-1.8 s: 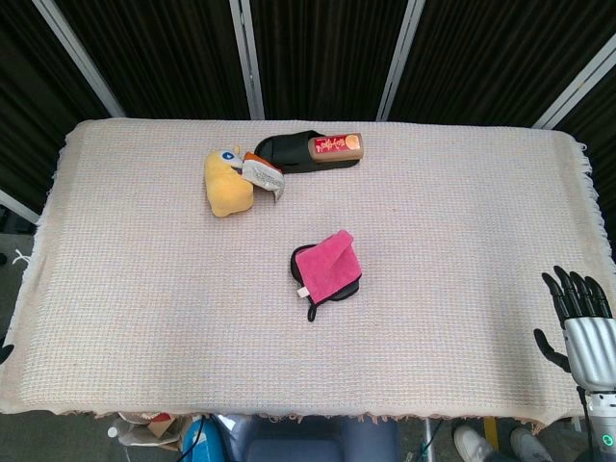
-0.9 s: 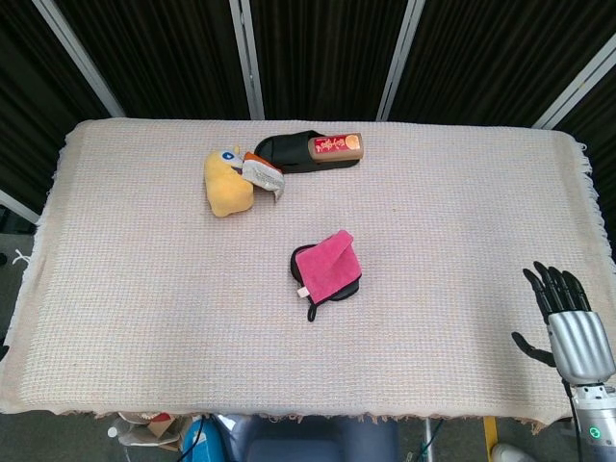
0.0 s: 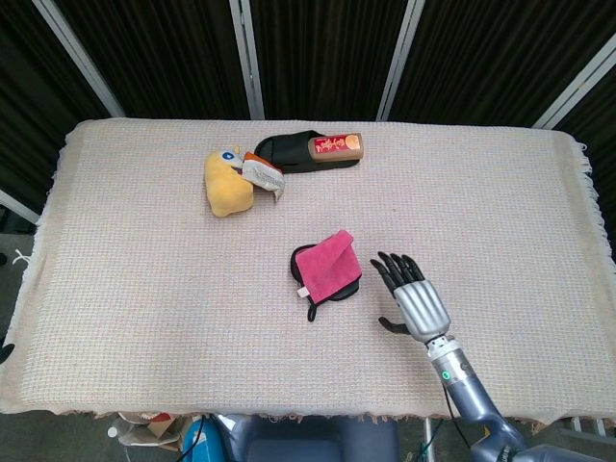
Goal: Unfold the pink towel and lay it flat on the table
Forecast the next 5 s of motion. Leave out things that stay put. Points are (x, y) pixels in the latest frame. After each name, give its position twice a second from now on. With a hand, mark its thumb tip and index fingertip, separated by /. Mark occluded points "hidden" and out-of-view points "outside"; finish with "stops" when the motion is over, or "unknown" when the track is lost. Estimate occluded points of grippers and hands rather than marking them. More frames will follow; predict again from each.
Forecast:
pink and black towel: (326, 269) (325, 269) (321, 262) (318, 258) (318, 258) (324, 267) stops
right robot hand: (379, 319)/(371, 260) (340, 311)/(330, 257) (327, 303)/(321, 247) (327, 292)/(321, 253) (326, 286)/(320, 259) (322, 301)/(314, 267) (318, 316)/(308, 265) (317, 311)/(309, 260) (320, 302)/(313, 251) (325, 297)/(320, 253) (328, 295)/(326, 270)

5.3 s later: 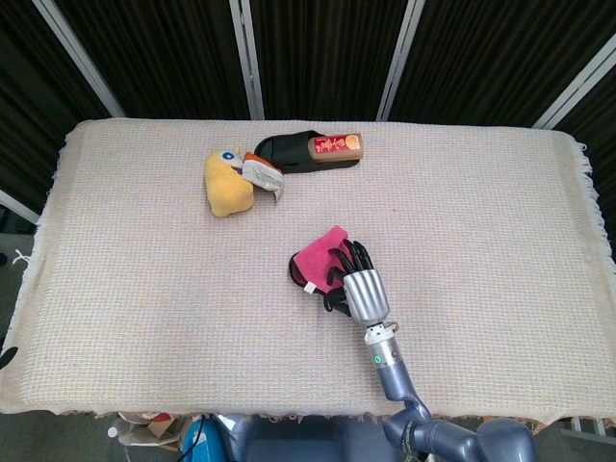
pink and black towel: (325, 267) (324, 266) (323, 258) (323, 242) (332, 221) (326, 190) (328, 186) (335, 191) (340, 203) stops
left robot hand: (16, 348)/(0, 281) (19, 347)/(0, 281) (28, 348)/(6, 281) (61, 334)/(42, 266) (109, 308)/(96, 242) (148, 290)/(140, 224) (164, 287)/(159, 220) (213, 274)/(206, 205) (277, 260)/(268, 190) (307, 260)/(300, 197) (321, 254)/(315, 200)
right robot hand: (329, 295)/(329, 283) (325, 293)/(323, 281) (344, 257)/(339, 239) (353, 218)/(349, 199) (342, 162)/(335, 144) (335, 146)/(329, 127) (344, 138)/(340, 119) (348, 146)/(345, 127) (354, 150)/(352, 130) stops

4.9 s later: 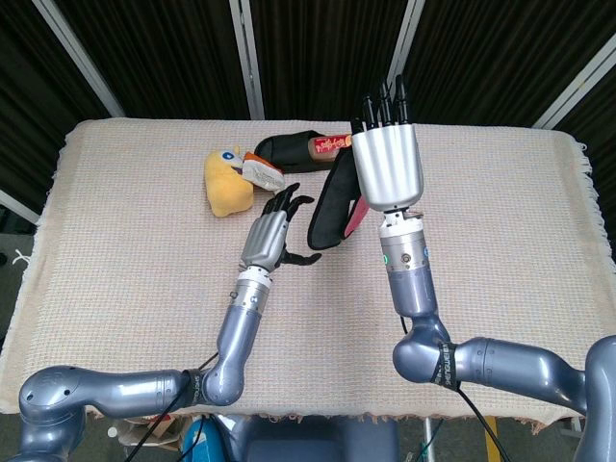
pink and black towel: (340, 200) (348, 200) (350, 203) (350, 198) (351, 196) (355, 197) (358, 199) (358, 202) (357, 204) (359, 199) (363, 197)
left robot hand: (321, 255)/(314, 200) (324, 249)/(320, 200) (327, 250)/(323, 206) (322, 243)/(318, 224) (314, 235)/(307, 231) (306, 227)/(297, 225) (290, 214)/(281, 211) (280, 205)/(271, 200) (280, 204)/(271, 200) (285, 200)/(276, 196) (292, 206)/(284, 202)
right robot hand: (354, 149)/(352, 128) (360, 149)/(358, 128) (363, 152)/(362, 131) (366, 151)/(364, 131) (368, 150)/(366, 130) (378, 150)/(377, 131) (404, 156)/(401, 138) (421, 165)/(419, 147) (426, 173)/(426, 156) (424, 164)/(424, 147) (424, 165)/(424, 148)

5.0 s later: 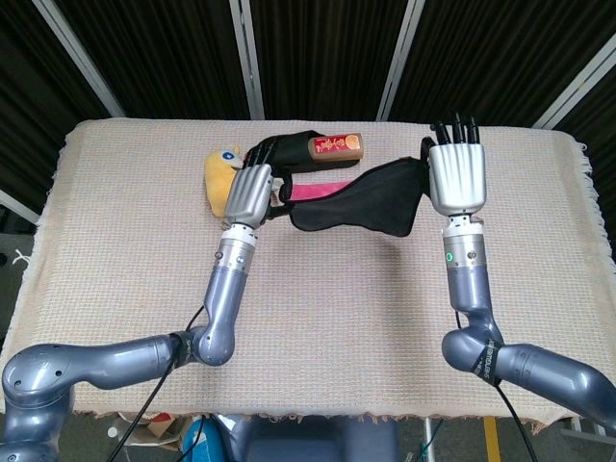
pink and black towel: (363, 197) (358, 234) (346, 264) (342, 273) (340, 281) (334, 285) (333, 289) (334, 291) (346, 302) stops
left robot hand: (292, 206)/(284, 202) (287, 250)/(277, 247) (284, 288)/(274, 285) (283, 309)/(275, 306) (278, 320)/(270, 317) (265, 326)/(257, 323) (264, 332)/(256, 329) (266, 333)/(259, 330) (259, 334)/(265, 293) (248, 337)/(255, 272) (254, 331)/(265, 277)
right robot hand: (424, 165)/(424, 148) (426, 221)/(426, 209) (427, 263)/(427, 252) (427, 284)/(428, 275) (425, 303)/(426, 295) (414, 321)/(418, 314) (409, 331)/(414, 324) (412, 336)/(415, 330) (425, 342)/(414, 307) (430, 328)/(418, 285) (467, 303)/(464, 253)

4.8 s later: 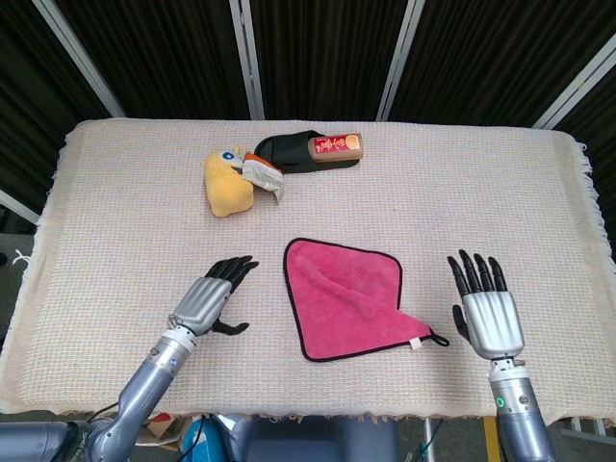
left robot hand: (248, 324)/(258, 263) (261, 340)/(274, 299) (283, 352)/(295, 323) (300, 359)/(310, 334) (305, 359)/(313, 338) (307, 355)/(313, 339) (309, 352)/(314, 339) (309, 348)/(313, 339) (303, 344)/(306, 338) (292, 347)/(295, 341) (283, 351)/(287, 346)
right robot hand: (455, 306)/(449, 257) (485, 298)/(486, 247) (498, 293)/(505, 242) (500, 293)/(508, 242) (500, 292)/(510, 242) (498, 293)/(509, 242) (497, 295)/(508, 244) (496, 296)/(507, 245) (495, 296)/(504, 245) stops

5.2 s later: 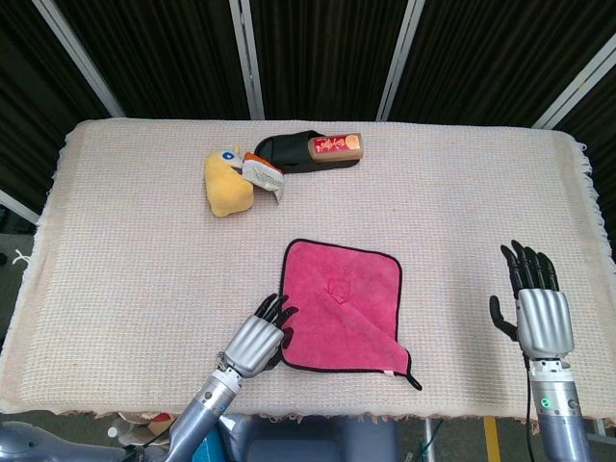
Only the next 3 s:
left robot hand: (281, 353)/(285, 347) (273, 354)/(277, 348) (269, 354)/(272, 349) (264, 356)/(268, 351) (255, 363)/(282, 317) (199, 331)/(213, 268) (94, 330)/(82, 263)
right robot hand: (493, 296)/(501, 246) (492, 297)/(500, 247) (491, 298)/(500, 248) (490, 298)/(498, 248) (487, 300)/(494, 250) (487, 303)/(490, 253) (495, 318)/(497, 266)

